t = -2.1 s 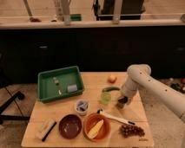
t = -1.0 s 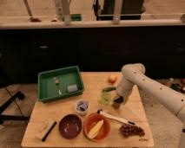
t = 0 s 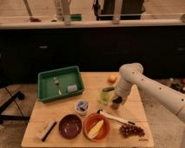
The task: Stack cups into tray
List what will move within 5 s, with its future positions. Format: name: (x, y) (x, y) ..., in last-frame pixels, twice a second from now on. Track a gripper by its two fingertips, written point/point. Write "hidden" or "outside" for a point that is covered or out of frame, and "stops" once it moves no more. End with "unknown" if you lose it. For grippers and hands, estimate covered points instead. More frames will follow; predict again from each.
dark translucent cup: (116, 103) (119, 101) (121, 99) (123, 97) (119, 93) (116, 90) (112, 88) (109, 88) (106, 89) (105, 90) (104, 91)
robot's right gripper: (116, 104)/(114, 103) (120, 103)/(118, 103) (122, 102)/(120, 101) (122, 98)/(120, 97) (118, 94)/(116, 93) (115, 92)/(113, 91) (111, 89)/(109, 88) (107, 89)/(106, 88) (105, 90)/(103, 89) (103, 91)/(101, 90) (102, 92)/(101, 92)

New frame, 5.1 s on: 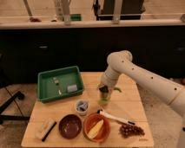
dark translucent cup: (104, 92) (105, 92) (106, 93) (106, 94) (106, 94) (106, 96) (106, 97) stops
robot's right gripper: (102, 93)/(101, 92) (104, 93)/(102, 93) (106, 94)/(102, 92) (112, 97)/(97, 90) (113, 98)/(96, 89) (113, 99)/(95, 90) (115, 101)/(98, 92) (117, 102)/(100, 92) (117, 103)/(100, 93) (118, 104)/(102, 95) (118, 105)/(102, 96)

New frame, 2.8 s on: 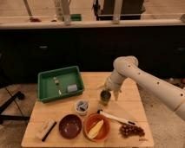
robot's right gripper: (114, 100)/(96, 91) (117, 102)/(99, 92) (117, 102)/(100, 93) (118, 103)/(101, 93) (118, 105)/(102, 95) (118, 105)/(102, 96) (118, 106)/(102, 97) (118, 107)/(103, 97) (118, 107)/(103, 98) (117, 107)/(103, 98) (117, 107)/(104, 99)

